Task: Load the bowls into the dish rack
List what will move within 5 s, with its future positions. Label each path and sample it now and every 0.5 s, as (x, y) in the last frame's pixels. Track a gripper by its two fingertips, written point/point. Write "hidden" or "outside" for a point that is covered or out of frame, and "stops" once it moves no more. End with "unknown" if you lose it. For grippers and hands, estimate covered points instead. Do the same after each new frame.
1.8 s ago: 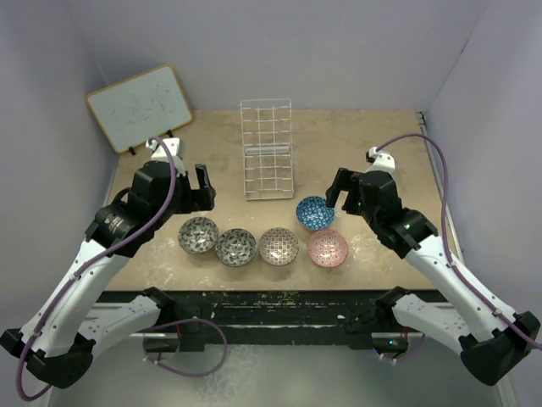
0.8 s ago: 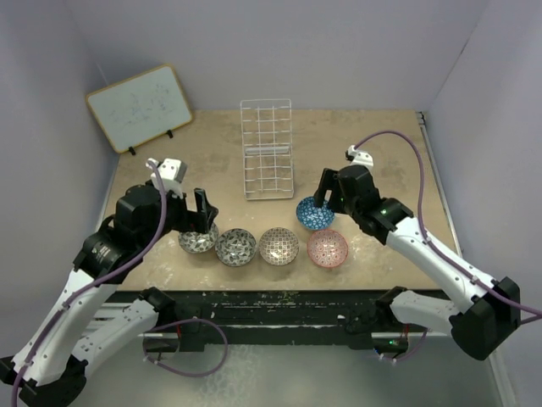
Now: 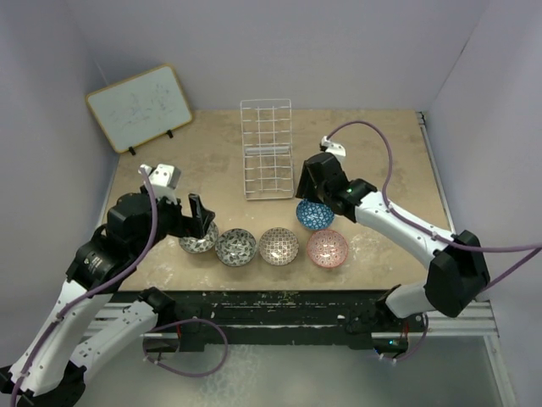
robot's left gripper: (182, 206)/(213, 214) (176, 206)/(207, 214) (172, 206)/(203, 214) (172, 206)/(204, 214) (172, 207)/(204, 215) (174, 206)/(206, 214) (182, 198)/(213, 205) (198, 178)/(228, 185) (209, 169)/(238, 176) (201, 172)/(231, 180) (193, 177)/(224, 185)
robot's right gripper: (299, 189)/(315, 192) (289, 206)/(305, 208) (277, 193)/(290, 198) (262, 200)/(266, 203) (270, 191)/(273, 194) (266, 184)/(275, 190) (292, 178)/(314, 188) (301, 127)/(324, 132) (286, 114)/(307, 116) (293, 116)/(314, 120) (310, 125)/(334, 132)

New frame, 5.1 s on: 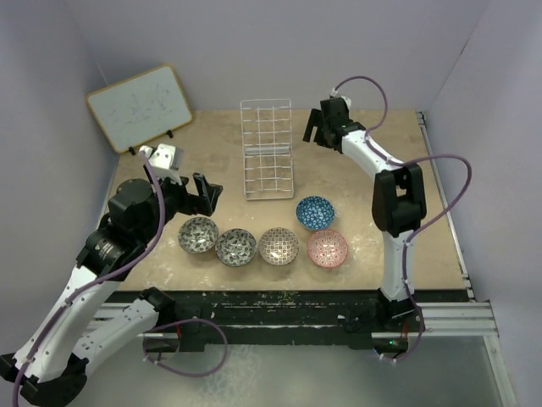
white wire dish rack: (268, 150) (268, 150) (267, 150) (262, 149) (248, 153) (218, 166) stops
robot's left gripper: (188, 179)/(219, 187) (179, 180)/(212, 188) (174, 183)/(207, 191) (171, 186)/(204, 193) (166, 188)/(200, 195) (162, 191)/(196, 198) (162, 192)/(196, 199) (163, 190)/(197, 197) (161, 191)/(195, 198) stops
robot's right gripper: (309, 138)/(332, 144) (306, 138)/(329, 142) (298, 141)/(320, 145) (281, 136)/(300, 143) (266, 135)/(281, 143) (230, 152)/(245, 158) (266, 142)/(282, 152) (255, 178)/(280, 177) (255, 191)/(282, 186) (249, 198)/(275, 191) (250, 197)/(275, 190)

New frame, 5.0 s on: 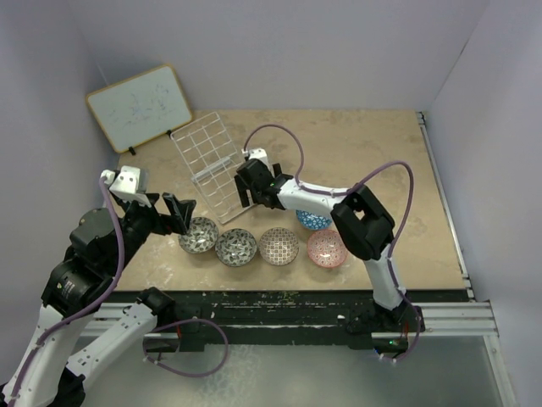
white wire dish rack: (215, 167) (224, 163) (230, 161) stops
bowl with blue inside and red-patterned outside: (315, 213) (315, 213) (315, 213) (315, 213) (315, 213) (314, 211) (309, 202) (283, 181) (273, 170) (269, 183) (265, 179)
robot's right gripper: (250, 197)/(276, 189) (265, 179)/(291, 172) (273, 171)/(298, 164) (282, 166)/(309, 166) (291, 201)/(306, 203) (302, 208)/(303, 208) (291, 195)/(291, 196) (273, 176)/(274, 176) (272, 164)/(272, 164) (269, 178)/(269, 178) (265, 167)/(265, 167)

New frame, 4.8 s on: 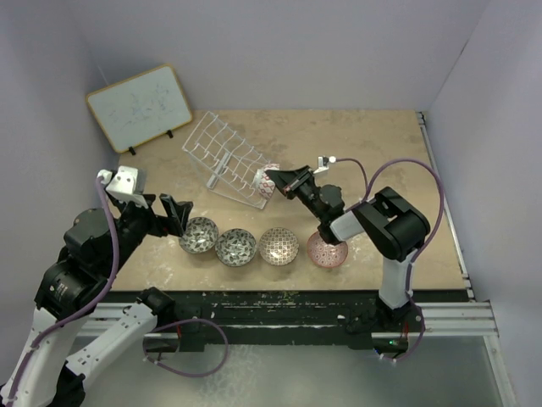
white wire dish rack: (230, 161) (230, 161) (229, 161) (228, 161) (226, 161) (226, 161) (225, 161) (222, 161) (216, 157) (221, 153) (220, 153)
bowl with blue inside and red-patterned outside: (267, 181) (262, 176) (262, 176) (263, 177) (263, 178) (260, 176) (257, 177) (255, 181) (254, 174) (260, 161) (261, 162)
robot's right gripper: (267, 171)/(267, 171) (263, 166)/(263, 166) (264, 167)/(264, 167) (264, 166)/(264, 166) (264, 167)/(264, 167) (263, 163)/(263, 163) (262, 164)/(262, 164) (260, 168)/(260, 168) (258, 163)/(258, 163) (268, 144)/(268, 144) (267, 149)/(266, 150)

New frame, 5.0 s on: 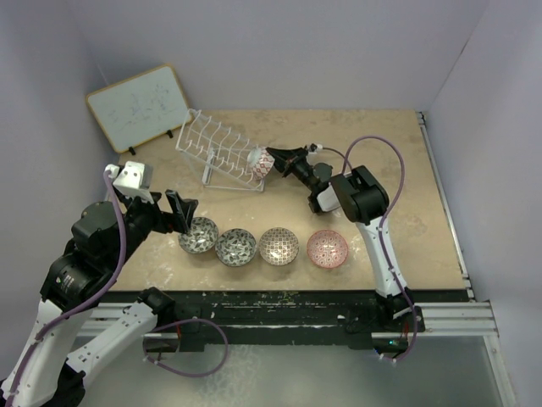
bowl with red inside and dotted white outside: (327, 248) (327, 248) (327, 248) (327, 248) (327, 248) (327, 248) (327, 248) (327, 248) (327, 249) (330, 242) (294, 187)
robot's right gripper: (267, 149)/(266, 150) (268, 150)/(265, 158) (277, 156)/(272, 167) (286, 145)/(281, 156) (300, 150)/(302, 160) (320, 170)/(333, 179) (318, 214)/(332, 218) (314, 228)/(327, 232) (309, 235)/(318, 238) (318, 236)/(318, 236) (277, 181)/(277, 181)

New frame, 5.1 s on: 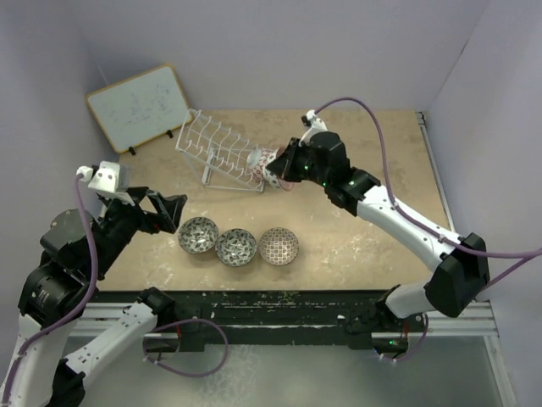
bowl with red inside and dotted white outside: (280, 169) (258, 140) (256, 144) (256, 145) (249, 150) (250, 154) (251, 156) stops
robot's left gripper: (149, 187)/(184, 195) (142, 187)/(178, 194) (141, 188)/(178, 195) (141, 189)/(178, 196) (139, 193)/(175, 199) (138, 193)/(175, 199) (139, 192)/(176, 198) stops
robot's right gripper: (270, 165)/(270, 165) (260, 139)/(260, 139) (263, 141)/(263, 141) (264, 138)/(264, 138) (254, 141)/(254, 141) (256, 145)/(256, 146) (256, 147)/(256, 147) (258, 144)/(255, 150) (265, 150)/(261, 158) (267, 153)/(263, 161) (270, 155)/(267, 163)

